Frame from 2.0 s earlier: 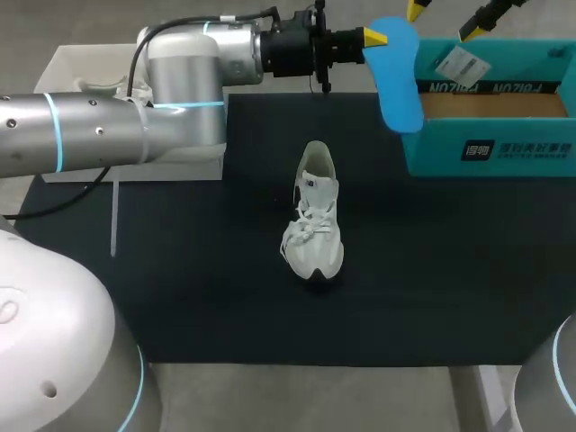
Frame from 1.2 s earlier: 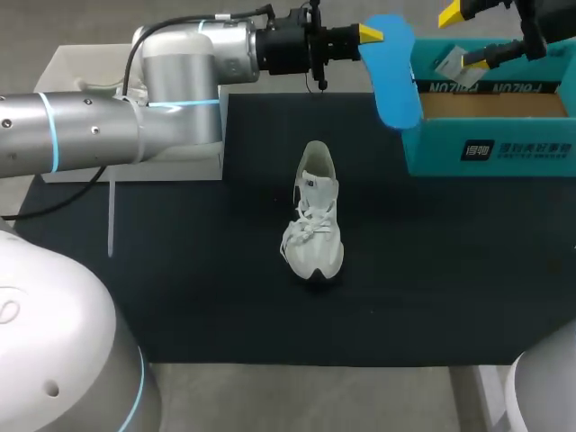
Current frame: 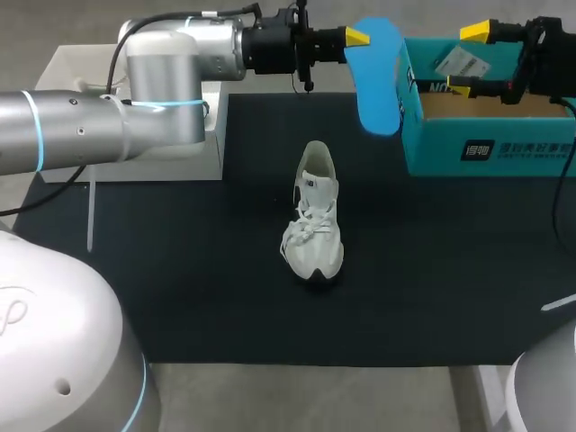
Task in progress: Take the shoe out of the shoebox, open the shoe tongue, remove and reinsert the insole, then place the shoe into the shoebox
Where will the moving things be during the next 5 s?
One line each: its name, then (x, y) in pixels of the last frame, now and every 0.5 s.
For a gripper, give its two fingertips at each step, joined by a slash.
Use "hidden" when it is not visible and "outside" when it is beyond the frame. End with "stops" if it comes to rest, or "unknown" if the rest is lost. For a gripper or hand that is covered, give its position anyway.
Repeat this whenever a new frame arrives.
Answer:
black and blue insole: (375, 73) (368, 63) (365, 62) (363, 59) (363, 55) (369, 50) (373, 48) (377, 39) (383, 54) (392, 57) (401, 52)
left gripper: (368, 44)/(370, 41) (358, 35)/(360, 31) (355, 41)/(357, 38) (354, 46)/(355, 45) (356, 48)/(356, 51) (362, 44)/(363, 52) (369, 48)/(364, 56) (373, 48)/(369, 54) (380, 62)/(376, 67) (387, 63)/(384, 68) (397, 60)/(394, 66)
right gripper: (460, 34)/(447, 83) (459, 38)/(446, 85) (459, 38)/(446, 85) (459, 38)/(446, 85) (459, 38)/(446, 85) (459, 38)/(446, 85) (459, 38)/(446, 85) (459, 38)/(446, 85) (456, 35)/(446, 82) (434, 35)/(431, 75) (417, 42)/(421, 75)

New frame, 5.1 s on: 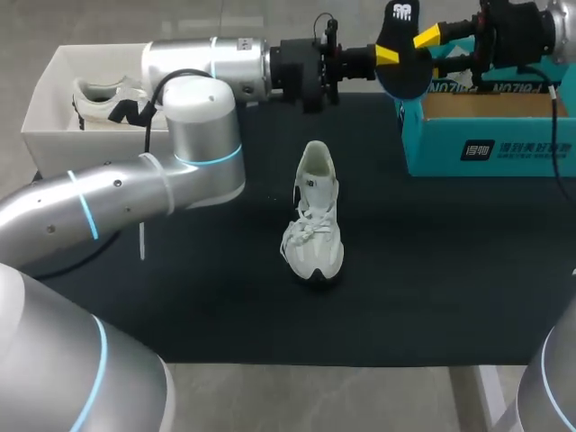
black and blue insole: (403, 50) (407, 52) (403, 51) (402, 52) (401, 47) (391, 31) (380, 19) (371, 10) (366, 13) (352, 24) (348, 28)
left gripper: (399, 59)/(396, 65) (401, 60)/(399, 66) (395, 51)/(391, 65) (369, 33)/(361, 78) (309, 24)/(295, 74) (242, 21)/(221, 68) (211, 22)/(188, 66) (206, 22)/(181, 66) stops
right gripper: (414, 43)/(419, 75) (409, 50)/(415, 72) (408, 56)/(409, 62) (408, 55)/(410, 61) (407, 50)/(409, 56) (398, 30)/(399, 37) (387, 17)/(389, 23) (376, 8)/(378, 14) (371, 15)/(373, 21) (357, 36)/(360, 41) (352, 43)/(355, 48)

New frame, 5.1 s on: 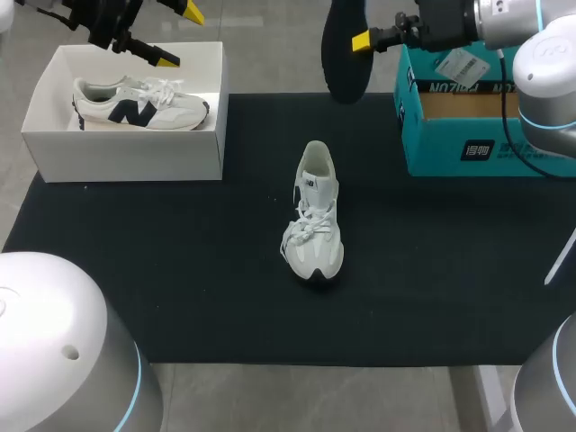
black and blue insole: (347, 28) (340, 46) (332, 63) (317, 88) (317, 100) (318, 113) (316, 126) (315, 136) (317, 139) (318, 144) (318, 157)
right gripper: (352, 44)/(355, 49) (344, 63)/(346, 67) (336, 82)/(338, 86) (320, 105)/(322, 110) (320, 120)/(322, 124) (320, 134)/(322, 138) (318, 148)/(320, 152) (316, 157)/(317, 161) (316, 154)/(317, 159) (316, 154)/(318, 158) (314, 165)/(316, 169)

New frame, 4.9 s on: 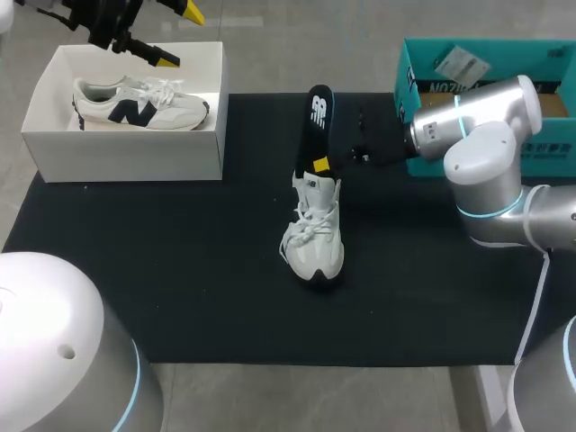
black and blue insole: (316, 153) (320, 159) (317, 166) (316, 175) (317, 183) (314, 193) (314, 200) (315, 203) (315, 206) stops
right gripper: (314, 166)/(316, 170) (315, 156)/(317, 161) (313, 159)/(316, 164) (312, 160)/(314, 164) (312, 153)/(314, 157) (307, 164)/(309, 168) (303, 164)/(306, 169) (304, 160)/(307, 165) (304, 162)/(307, 166) (302, 168)/(306, 171) (300, 165)/(304, 169)

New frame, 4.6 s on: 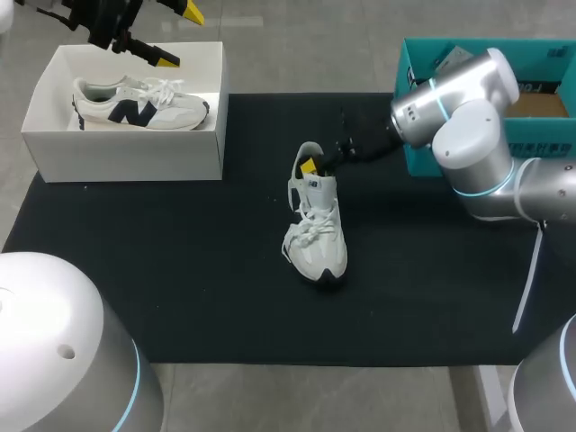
right gripper: (301, 169)/(305, 173) (299, 163)/(303, 168) (296, 159)/(301, 164) (292, 162)/(297, 166) (292, 157)/(298, 162) (291, 154)/(296, 159) (286, 153)/(292, 158) (285, 143)/(292, 147) (289, 133)/(310, 139) (294, 128)/(325, 136) (294, 135)/(326, 141)

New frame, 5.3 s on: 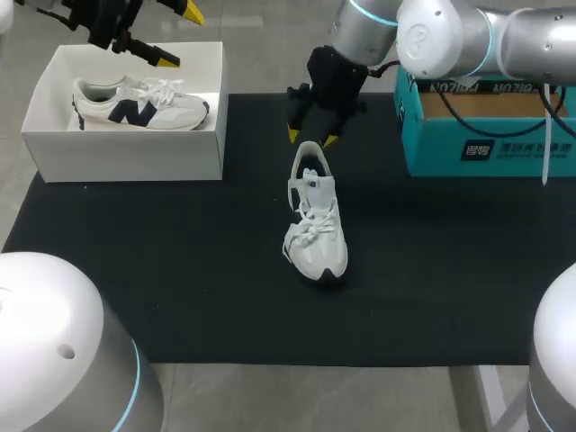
right gripper: (292, 142)/(324, 146) (305, 141)/(310, 141) (308, 147)/(312, 147) (316, 152)/(320, 152) (317, 175)/(321, 175) (314, 184)/(318, 184) (310, 186)/(315, 186) (311, 185)/(315, 185) (315, 189)/(320, 189) (313, 183)/(317, 183) (312, 183)/(316, 183)

